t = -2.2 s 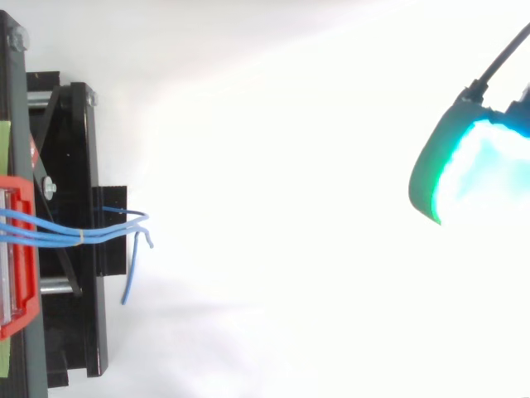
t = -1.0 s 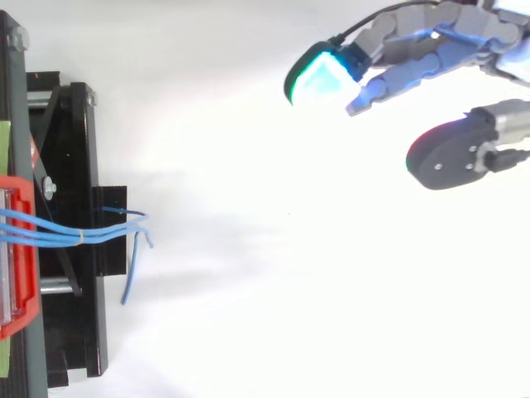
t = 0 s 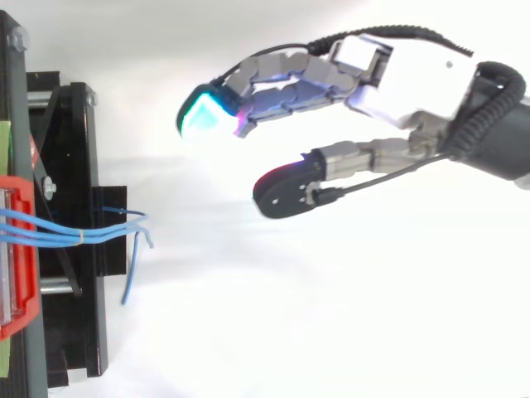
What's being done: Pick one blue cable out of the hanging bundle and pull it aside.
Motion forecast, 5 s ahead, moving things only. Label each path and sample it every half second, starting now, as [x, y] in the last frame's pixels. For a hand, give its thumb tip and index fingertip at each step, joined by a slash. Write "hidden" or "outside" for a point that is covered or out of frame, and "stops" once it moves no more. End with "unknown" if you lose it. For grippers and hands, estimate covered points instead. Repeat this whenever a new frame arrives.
blue cable: [81, 230] [81, 230] [81, 230] [82, 231] [85, 235] [90, 241] [95, 247] [99, 249] [103, 246] stops
blue cable with short bent tip: [81, 239] [81, 239] [81, 239] [82, 239] [86, 243] [92, 250] [99, 257] [105, 260] [109, 256] [109, 250] [113, 255]
blue cable with long bent end: [101, 240] [101, 240] [101, 240] [101, 240] [103, 244] [106, 253] [110, 261] [114, 264] [116, 260] stops
small yellow tie: [81, 237] [81, 237] [81, 237] [81, 238] [83, 242] [85, 247] [87, 252] [88, 253] [87, 249] stops
robot hand with glowing fingertips: [253, 191]/[200, 143] [200, 222]/[152, 178] [150, 244]/[106, 203] [122, 266]/[83, 230] [120, 277]/[93, 249] [119, 286]/[97, 262] [119, 295]/[100, 274] [117, 299]/[103, 281] [115, 297]/[104, 278] [109, 289]/[105, 274] [115, 302]/[103, 276]

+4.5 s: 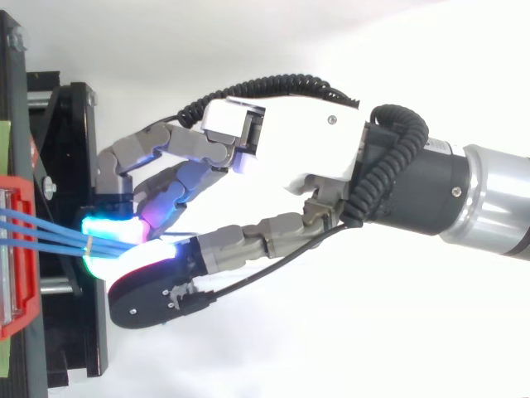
small yellow tie: [89, 245] [86, 247] [86, 248] [86, 249] [85, 249] [87, 246] [88, 246] [86, 248] [84, 251] [82, 255] [79, 252]
robot hand with glowing fingertips: [109, 289]/[105, 274] [115, 302]/[103, 276] [114, 300]/[100, 277] [109, 292]/[99, 277] [111, 295]/[99, 278] [103, 273]/[104, 277] [100, 264]/[103, 274] [103, 272]/[102, 270] [107, 281]/[104, 268] [108, 285]/[106, 266] [104, 276]/[106, 264]

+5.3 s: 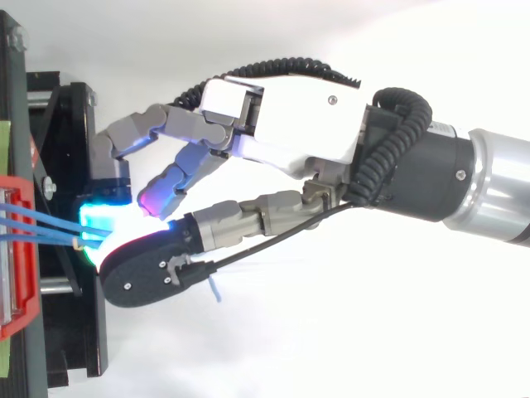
blue cable: [101, 232] [101, 219] [104, 224] [104, 234] [104, 233] [104, 227] [104, 220] [104, 213] [105, 214] [106, 216] [107, 217]
blue cable with short bent tip: [106, 245] [107, 238] [110, 244] [108, 257] [108, 256] [108, 248] [108, 240] [108, 231] [109, 236] [111, 244] [111, 248]
blue cable with long bent end: [114, 245] [114, 236] [116, 241] [115, 251] [114, 250] [114, 244] [114, 236] [114, 229] [115, 232] [116, 238] [116, 238]
small yellow tie: [77, 245] [80, 243] [80, 248] [76, 262] [76, 259] [77, 252] [79, 245] [81, 239] [81, 243] [81, 250] [81, 254]
robot hand with glowing fingertips: [100, 267]/[104, 262] [96, 250]/[107, 252] [104, 272]/[112, 257] [109, 291]/[107, 265] [109, 287]/[107, 265] [107, 279]/[109, 261] [105, 272]/[110, 256] [102, 265]/[112, 251] [102, 267]/[112, 255] [104, 272]/[110, 260] [115, 287]/[108, 260]

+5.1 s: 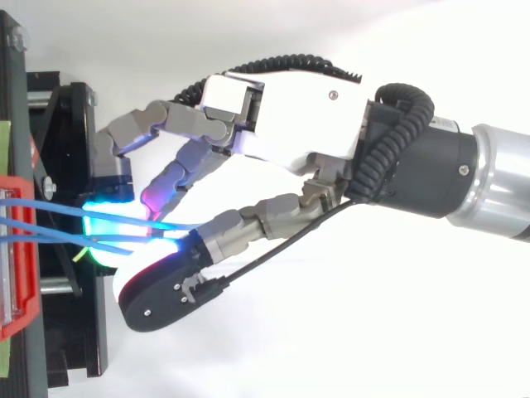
blue cable: [108, 217] [106, 215] [106, 213] [107, 211] [109, 209] [108, 206] [108, 203] [108, 193] [108, 185] stops
blue cable with short bent tip: [111, 249] [109, 245] [109, 245] [108, 247] [107, 247] [107, 248] [106, 248] [106, 247] [104, 246] [95, 250] [78, 248]
blue cable with long bent end: [116, 238] [114, 235] [114, 235] [114, 234] [114, 232] [112, 231] [111, 231] [107, 225] [104, 222] [102, 231] [96, 232]
small yellow tie: [81, 254] [80, 251] [82, 251] [84, 252] [86, 250] [87, 249] [88, 248] [94, 238] [98, 231] [96, 240] [96, 242]
robot hand with glowing fingertips: [118, 289]/[108, 260] [104, 262]/[107, 257] [101, 256]/[108, 255] [116, 275]/[110, 253] [131, 287]/[112, 250] [120, 273]/[112, 247] [108, 260]/[111, 244] [110, 235]/[122, 233] [112, 217]/[131, 223] [119, 224]/[131, 221] [115, 200]/[132, 217]

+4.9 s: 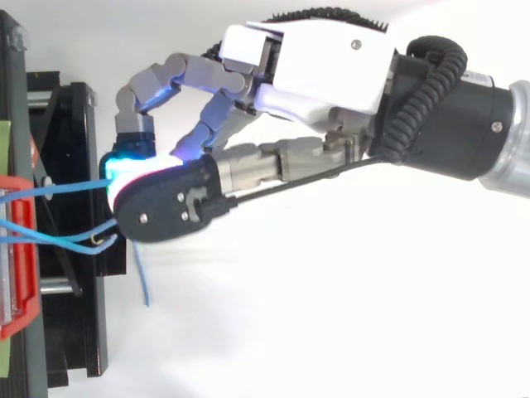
blue cable: [109, 182] [111, 180] [113, 177] [113, 173] [113, 172] [113, 174] [113, 173] [116, 172] [118, 174] [119, 178] [119, 183]
blue cable with short bent tip: [75, 247] [86, 250] [81, 247] [81, 247] [81, 247] [81, 247] [81, 247] [80, 249] [78, 252] [76, 257] [73, 262]
robot hand with glowing fingertips: [113, 201]/[130, 218] [120, 199]/[140, 211] [126, 197]/[146, 207] [128, 194]/[146, 203] [121, 170]/[144, 200] [123, 177]/[147, 200] [123, 177]/[147, 199] [135, 168]/[158, 193] [142, 168]/[163, 192] [146, 174]/[163, 195] [149, 180]/[164, 198]

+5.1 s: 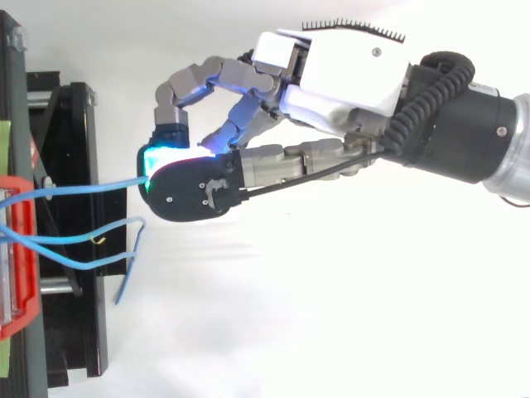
blue cable: [119, 184] [119, 184] [119, 184] [137, 189] [166, 194] [179, 193] stops
blue cable with short bent tip: [73, 263] [72, 265] [73, 263] [77, 257] stops
robot hand with glowing fingertips: [150, 182]/[164, 199] [150, 182]/[164, 199] [150, 182]/[165, 199] [194, 186]/[202, 197] [265, 191]/[268, 193] [300, 192]/[302, 190] [290, 194]/[289, 193] [291, 194]/[289, 193] [292, 194]/[289, 194] [289, 185]/[289, 193] [285, 176]/[290, 193]

